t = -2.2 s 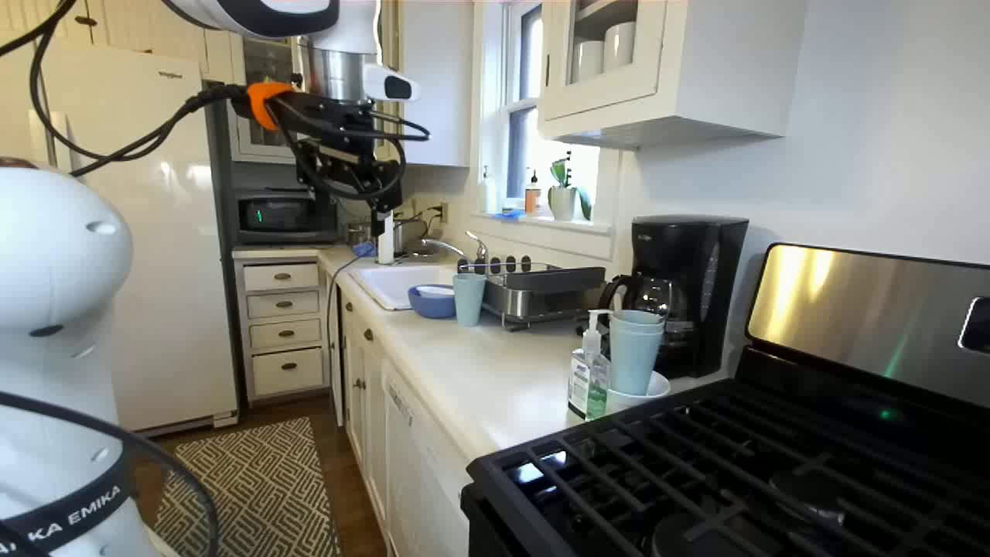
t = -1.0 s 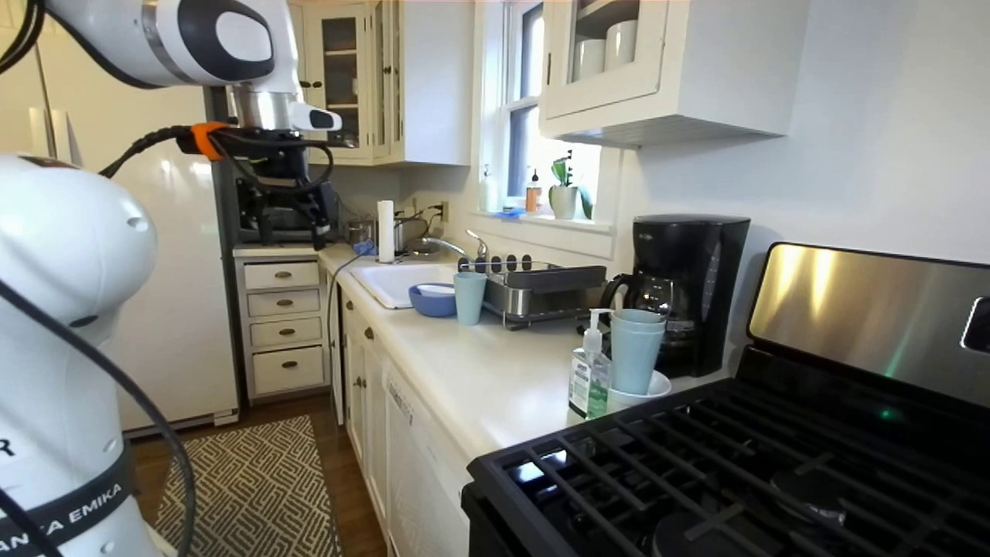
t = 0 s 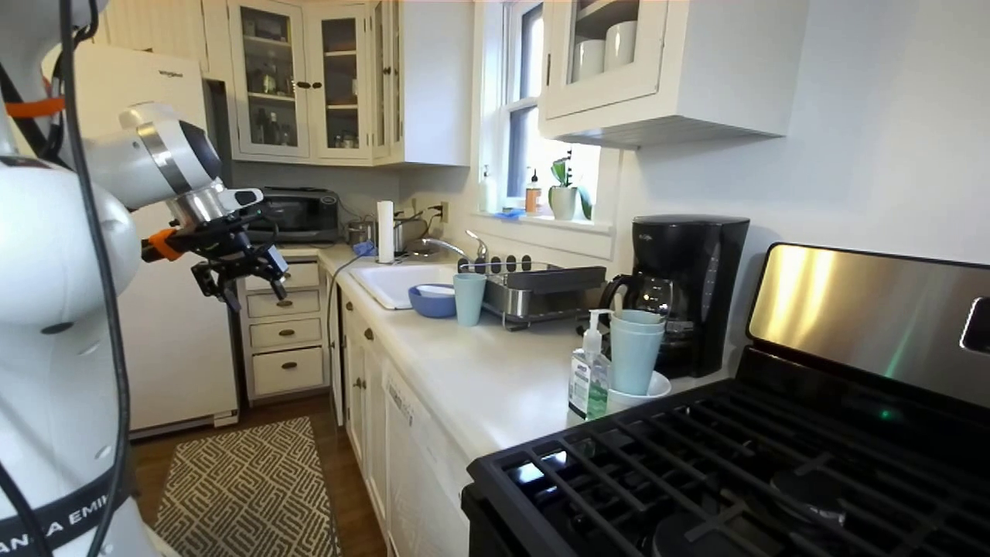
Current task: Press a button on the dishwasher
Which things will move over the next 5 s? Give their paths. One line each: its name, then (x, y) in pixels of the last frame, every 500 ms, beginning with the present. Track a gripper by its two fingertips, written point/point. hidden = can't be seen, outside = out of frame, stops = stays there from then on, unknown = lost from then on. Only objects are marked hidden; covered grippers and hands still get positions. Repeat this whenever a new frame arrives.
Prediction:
gripper: (282, 298)/(239, 311) (294, 298)/(263, 321) (287, 320)/(256, 344) (293, 320)/(262, 345) (292, 321)/(268, 353) (309, 346)/(297, 363) (323, 360)/(322, 361) (332, 362)/(332, 363) (339, 366)/(338, 366) (355, 382)/(355, 382) (363, 386)/(363, 387)

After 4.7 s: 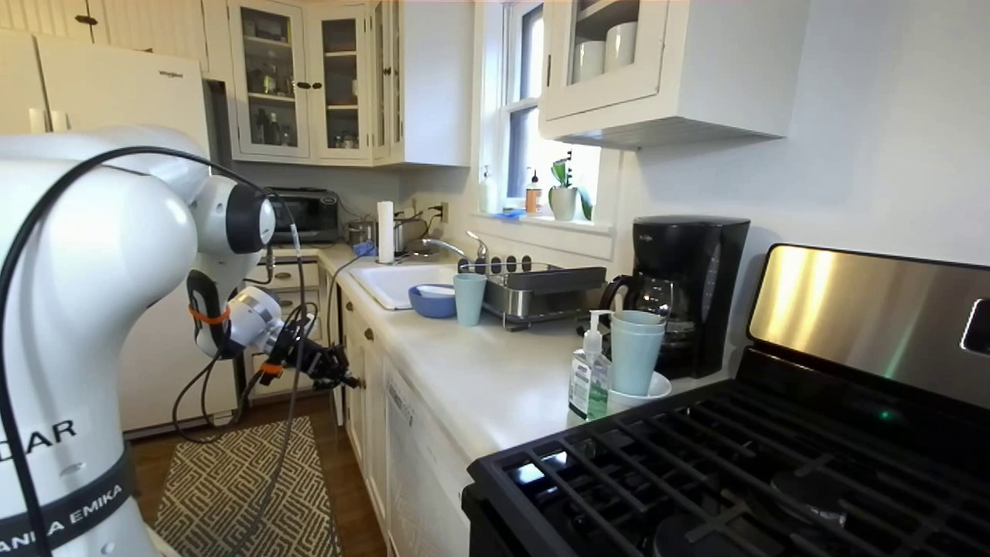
gripper: (358, 385)/(357, 385) (367, 387)/(367, 387) (375, 386)/(375, 386) (378, 386)/(377, 386) (381, 390)/(381, 391) stops

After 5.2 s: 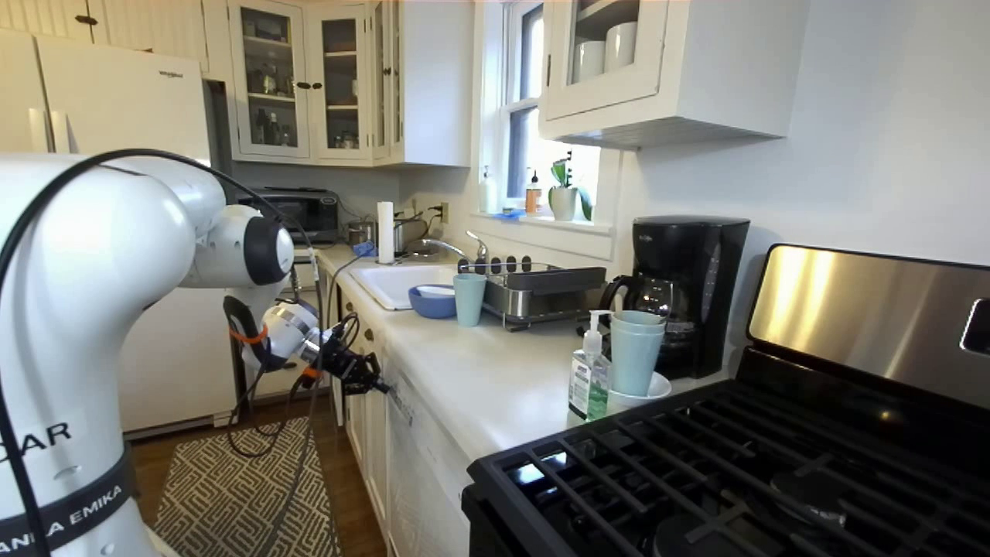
gripper: (389, 390)/(388, 390) (391, 389)/(390, 389) (391, 389)/(391, 389) (390, 393)/(390, 393) (389, 398)/(389, 398) (375, 407)/(375, 407) (354, 387)/(354, 387) (334, 360)/(333, 361) (306, 327)/(306, 327) (289, 305)/(287, 305) (320, 289)/(300, 289)

